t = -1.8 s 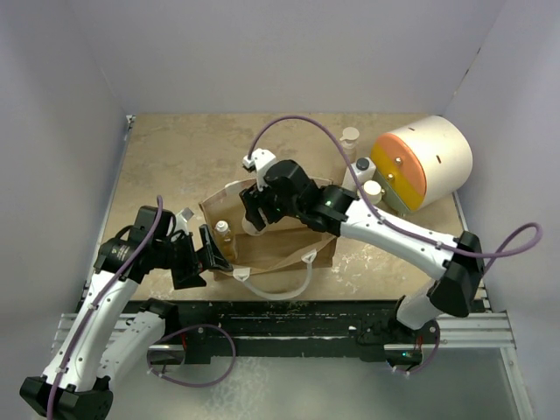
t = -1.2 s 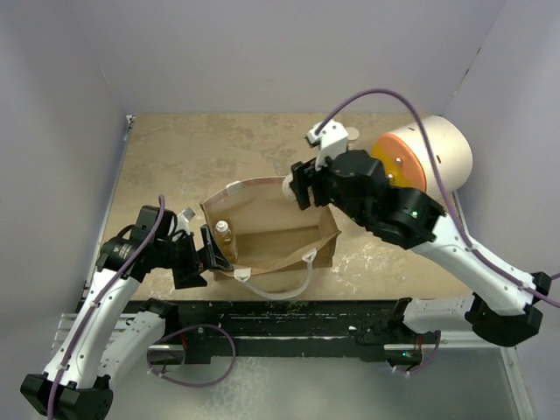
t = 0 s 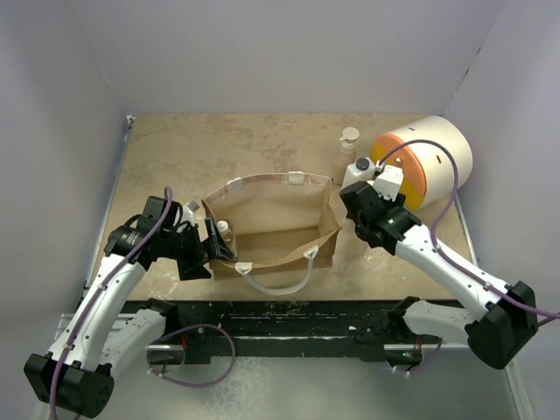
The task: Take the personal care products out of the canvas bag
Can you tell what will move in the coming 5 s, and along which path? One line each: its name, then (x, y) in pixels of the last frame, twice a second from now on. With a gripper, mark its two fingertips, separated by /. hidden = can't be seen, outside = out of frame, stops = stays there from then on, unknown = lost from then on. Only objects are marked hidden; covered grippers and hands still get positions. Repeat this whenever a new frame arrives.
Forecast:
robot's left gripper: (212, 274)/(235, 259) (212, 274)/(236, 258) (213, 274)/(236, 258) (211, 273)/(235, 258) (205, 275)/(228, 260) (203, 282)/(226, 266) (201, 285)/(224, 269) stops
robot's right gripper: (362, 206)/(386, 214) (371, 211)/(393, 220) (368, 213)/(390, 221) (367, 204)/(397, 217) (366, 186)/(398, 197) (342, 149)/(374, 155) (240, 184)/(270, 174) (218, 225)/(247, 211) (219, 237)/(250, 229) (212, 236)/(244, 233) (216, 234)/(239, 235)

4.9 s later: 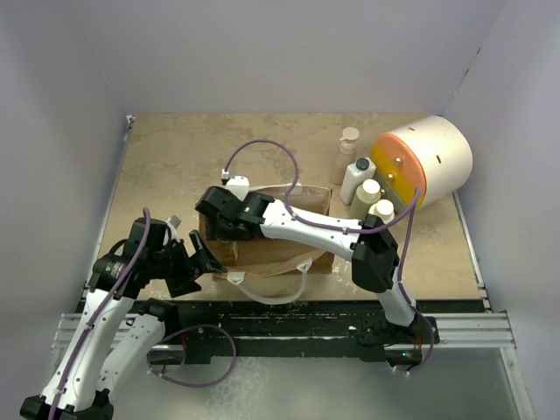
clear bottle of amber liquid: (225, 242) (227, 243) (234, 245) (252, 239) (255, 226) (270, 202) (318, 151) (367, 193) (371, 232) (386, 239) (388, 239)
tan canvas bag: (267, 232) (266, 230) (267, 230) (274, 240) (276, 240) (276, 240) (276, 240) (276, 241) (275, 233) stops
robot's left gripper: (201, 287)/(225, 269) (202, 287)/(225, 271) (203, 288)/(226, 271) (204, 289)/(228, 272) (202, 277)/(226, 260) (197, 260)/(224, 246) (193, 258)/(221, 246) (193, 256)/(221, 244) (191, 254)/(220, 241) (188, 240)/(217, 227) (184, 235)/(214, 223)
robot's right gripper: (216, 234)/(237, 234) (218, 239)/(239, 239) (224, 241)/(245, 241) (241, 233)/(261, 234) (247, 217)/(266, 219) (264, 189)/(279, 200) (313, 136)/(325, 152) (372, 172)/(390, 184) (367, 219)/(385, 228) (384, 229)/(400, 241) (387, 226)/(401, 238)

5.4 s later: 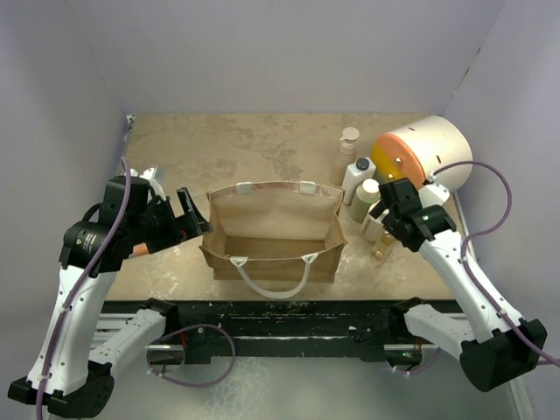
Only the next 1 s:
robot's left gripper: (180, 239)/(211, 227) (169, 210)/(201, 200) (141, 181)/(176, 173)
robot's right gripper: (382, 214)/(409, 236) (403, 178)/(440, 193) (443, 147)/(483, 156)

